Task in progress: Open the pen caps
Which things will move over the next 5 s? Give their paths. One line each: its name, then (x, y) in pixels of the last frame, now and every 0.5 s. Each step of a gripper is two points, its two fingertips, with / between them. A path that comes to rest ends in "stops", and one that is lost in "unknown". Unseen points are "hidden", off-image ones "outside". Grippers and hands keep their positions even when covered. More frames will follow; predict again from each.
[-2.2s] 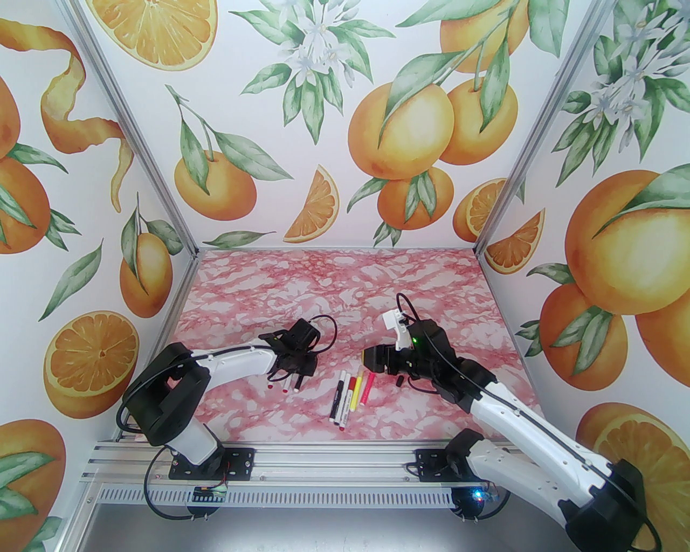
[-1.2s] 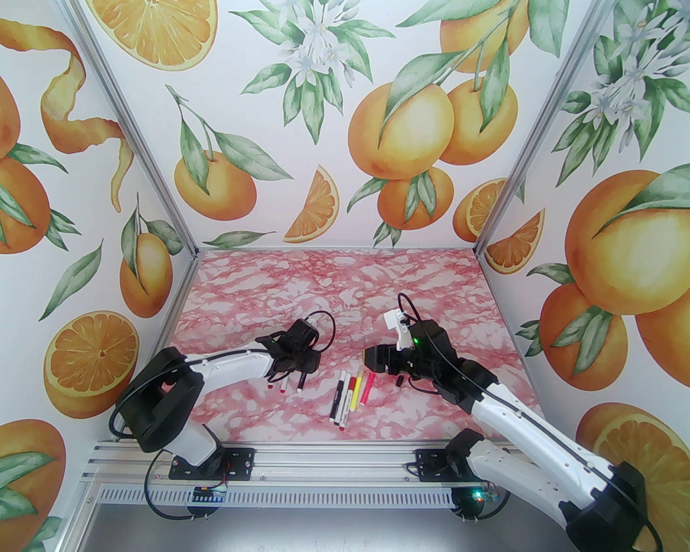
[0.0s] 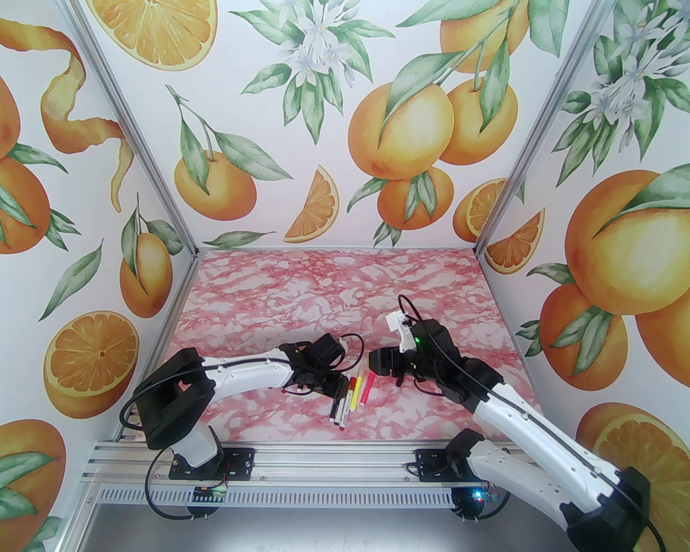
black pen with pale tip: (337, 398) (336, 398) (330, 395) (328, 385) (334, 361) (343, 367) stops
left gripper: (333, 392)/(343, 395) (331, 393)/(341, 397) (327, 393)/(335, 396) (326, 382)/(332, 385) (335, 352)/(339, 356) (343, 357)/(348, 361) stops
right gripper: (369, 356)/(370, 364) (367, 361)/(368, 369) (367, 361)/(368, 370) (367, 358)/(368, 366) (368, 347)/(368, 356) (358, 338)/(358, 348) (352, 337)/(353, 347) stops

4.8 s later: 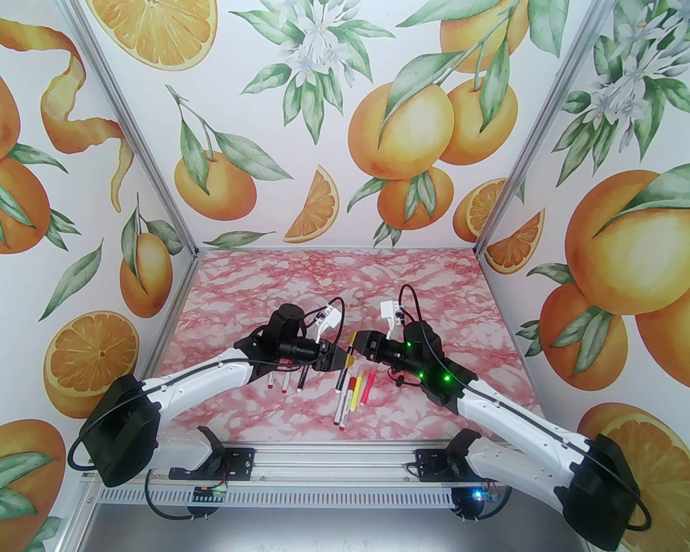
black pen with pale tip: (345, 367) (345, 367) (345, 367) (349, 366) (353, 361) (357, 351) (358, 346) (363, 374) (357, 378) (331, 359) (322, 360)
pale pink pen cap: (353, 344) (353, 344) (353, 343) (358, 342) (362, 339) (367, 329) (369, 323) hidden hidden hidden hidden
left gripper: (346, 359)/(350, 362) (346, 359)/(350, 362) (346, 360)/(350, 363) (351, 359)/(355, 362) (355, 357)/(359, 360) (358, 347)/(362, 350) (359, 342)/(364, 346) (362, 371)/(367, 374) (357, 374)/(361, 377) (331, 354)/(336, 358) (322, 356)/(328, 359)
right gripper: (353, 336)/(353, 346) (351, 335)/(351, 345) (349, 336)/(350, 345) (357, 336)/(357, 344) (361, 333)/(361, 340) (364, 322)/(365, 328) (366, 316)/(368, 322) (390, 281)/(392, 285) (393, 275)/(396, 279) (394, 337)/(397, 341) (391, 368)/(393, 372)

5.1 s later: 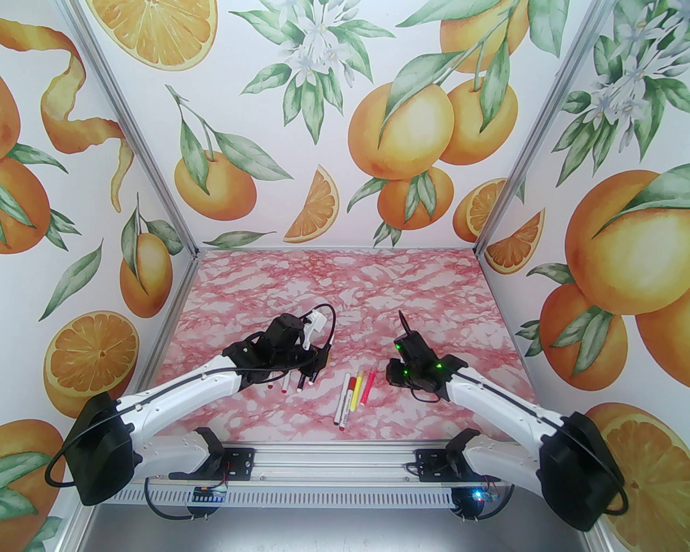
black pen with pale tip: (321, 361) (325, 367) (324, 367) (320, 372) stops
left gripper: (321, 357)/(327, 360) (325, 362)/(329, 365) (324, 363)/(329, 366) (319, 369)/(325, 372) (315, 373)/(322, 375) (313, 374)/(324, 377) (319, 377)/(330, 380) (332, 396)/(343, 399) (337, 403)/(348, 406) (336, 402)/(346, 405) (332, 402)/(340, 405)
right gripper: (390, 373)/(392, 376) (386, 376)/(389, 379) (385, 375)/(392, 379) (380, 362)/(383, 370) (366, 360)/(368, 369) (363, 360)/(364, 370) (363, 361)/(364, 371) (368, 362)/(369, 372) (371, 367)/(372, 376) stops

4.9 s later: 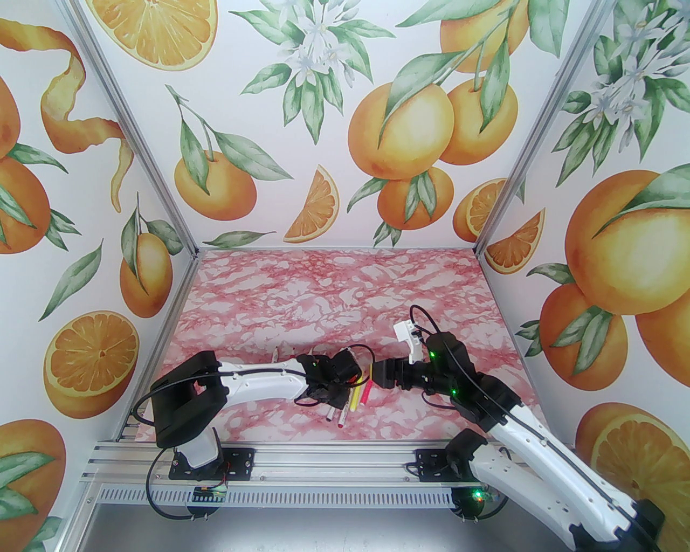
white pen: (337, 398) (334, 396) (343, 384) (351, 372) (356, 364) (358, 364) (358, 364) (357, 364) (358, 363) (363, 358) (365, 353)
white pen cap: hidden hidden hidden hidden (367, 343) (367, 343) (368, 343) (368, 343) (368, 343) (373, 337) (376, 331)
left gripper: (333, 402)/(341, 405) (329, 401)/(335, 404) (339, 385)/(344, 389) (349, 370)/(354, 373) (355, 360)/(359, 363) (356, 359)/(361, 362) (358, 361)/(362, 364) (357, 361)/(362, 364) (358, 361)/(363, 364) (363, 356)/(367, 359) (364, 352)/(369, 355)
right gripper: (371, 368)/(372, 377) (369, 367)/(370, 376) (367, 355)/(368, 365) (366, 343)/(366, 353) (366, 335)/(366, 345) (366, 335)/(367, 344) (366, 336)/(367, 344) (367, 336)/(367, 343) (367, 336)/(368, 342) (372, 330)/(373, 336) (376, 324)/(377, 329)

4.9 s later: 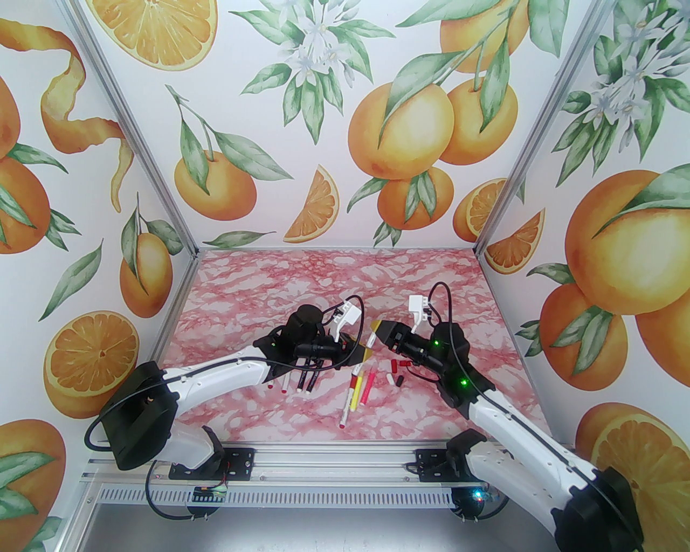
white pen: (364, 354) (365, 350) (366, 347) (367, 343) (367, 340) (356, 346) (345, 352) (339, 357) (336, 360) stops
white pen cap: (376, 332) (377, 328) (379, 325) (381, 321) (383, 317) hidden hidden hidden hidden hidden hidden
left gripper: (364, 353)/(369, 356) (364, 350)/(369, 353) (365, 347)/(369, 350) (366, 343)/(370, 346) (364, 341)/(369, 344) (354, 348)/(358, 351) (344, 354)/(348, 357) (338, 359)/(342, 362) (335, 362)/(340, 365) stops
right gripper: (376, 325)/(377, 330) (377, 322)/(378, 327) (378, 318)/(379, 324) (380, 315)/(381, 320) (384, 312)/(385, 317) (395, 317)/(396, 322) (405, 323)/(407, 328) (407, 348)/(410, 352) (404, 379)/(408, 383) (403, 378)/(410, 383) (403, 371)/(409, 378)

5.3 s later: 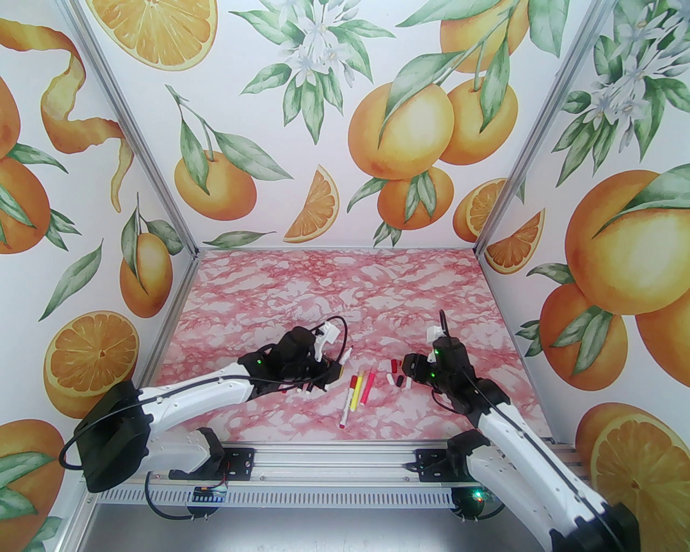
white marker with red cap: (348, 401) (348, 401) (348, 401) (348, 401) (348, 401) (348, 401) (348, 401) (348, 401) (347, 401) (345, 399) (350, 374)
left gripper: (335, 370)/(340, 373) (328, 377)/(333, 381) (324, 380)/(330, 383) (323, 381)/(330, 384) (323, 383)/(335, 387) (338, 393)/(348, 397) (343, 406)/(353, 409) (342, 406)/(353, 410) (341, 405)/(350, 409) (339, 404)/(345, 408) (348, 371)/(354, 374)
right gripper: (403, 361)/(406, 371) (378, 359)/(379, 369) (375, 359)/(376, 369) (376, 359)/(377, 369) (377, 359)/(378, 369) (382, 362)/(383, 372) (388, 365)/(389, 375) (388, 365)/(389, 375) (388, 365)/(389, 375) (388, 365)/(389, 375) (389, 357)/(390, 367)

